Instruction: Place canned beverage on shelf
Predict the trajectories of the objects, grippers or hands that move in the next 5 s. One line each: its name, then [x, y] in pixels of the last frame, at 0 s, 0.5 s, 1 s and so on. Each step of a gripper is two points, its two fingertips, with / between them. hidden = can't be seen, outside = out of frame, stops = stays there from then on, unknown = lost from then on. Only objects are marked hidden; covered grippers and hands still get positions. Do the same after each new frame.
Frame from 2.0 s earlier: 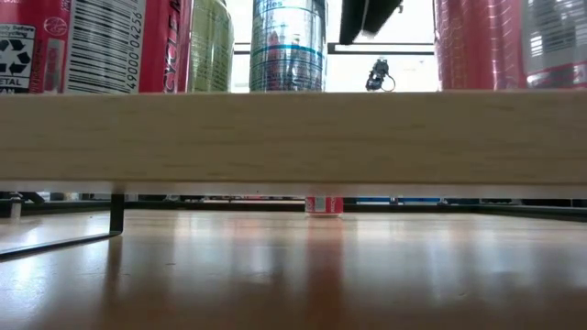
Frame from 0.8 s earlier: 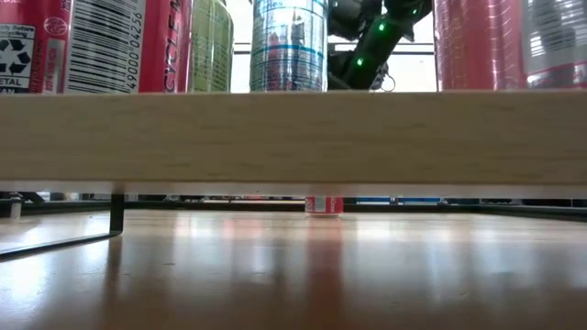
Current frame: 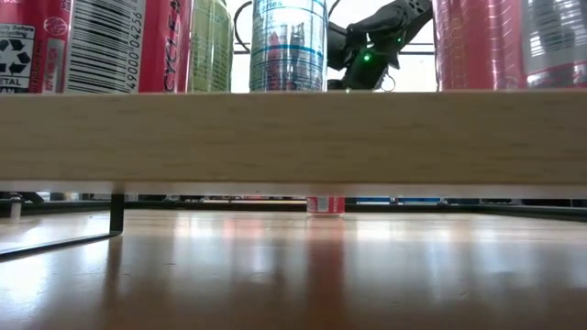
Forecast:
red cola can: [326, 182] [335, 181] [338, 180] [338, 180] [339, 179] [350, 170] [371, 129] [393, 89] [411, 51] [416, 21] [436, 34]
black robot gripper: [304, 169]/[348, 169] [313, 160]/[358, 160] [309, 134]/[366, 134] [309, 140]/[366, 140] [313, 158]/[365, 158] [326, 158]/[374, 157] [341, 132]/[401, 129] [356, 105]/[427, 101] [368, 74]/[451, 69] [370, 25]/[463, 22] [382, 22]/[485, 20]

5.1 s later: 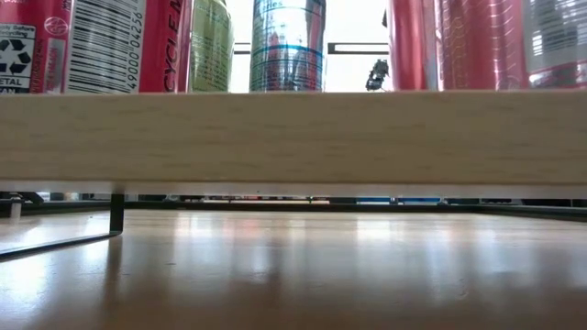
red cola can: [440, 39] [447, 48] [447, 54] stops
red can with black label and barcode: [90, 27] [90, 27] [90, 27] [90, 27] [90, 27] [90, 27] [90, 27] [90, 27] [90, 27] [98, 28] [140, 30]
red can with gray panel: [533, 27] [540, 27] [547, 27] stops
black robot gripper: [385, 24]/[490, 22] [391, 49]/[499, 45] [389, 40]/[502, 37] [382, 17]/[500, 15] outside outside outside outside outside outside outside

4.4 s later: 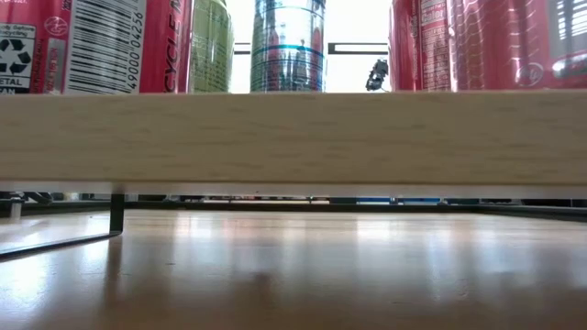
red can with black label and barcode: [90, 27] [132, 30] [174, 32] [216, 35] [223, 35] stops

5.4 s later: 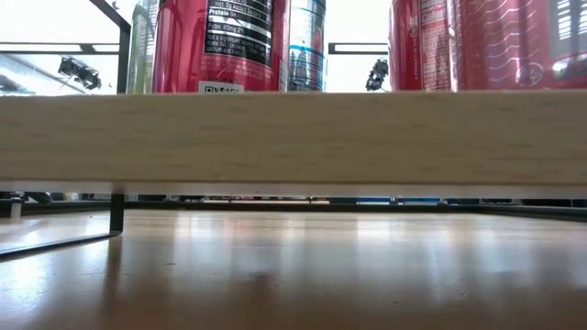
red can with black label and barcode: [223, 35] [223, 35] [232, 27] [237, 4] [234, 5] [235, 10] [239, 17] stops

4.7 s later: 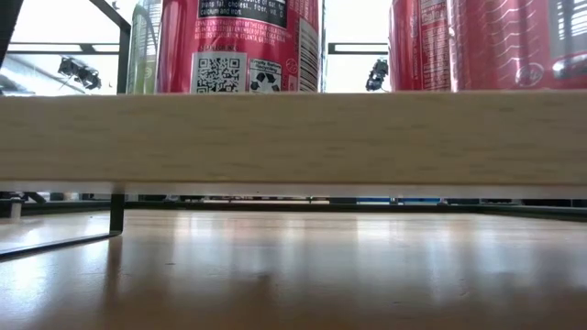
black robot gripper: outside outside outside outside outside outside [137, 91]/[183, 91] [131, 107]/[177, 107] [127, 107]/[173, 107] stops

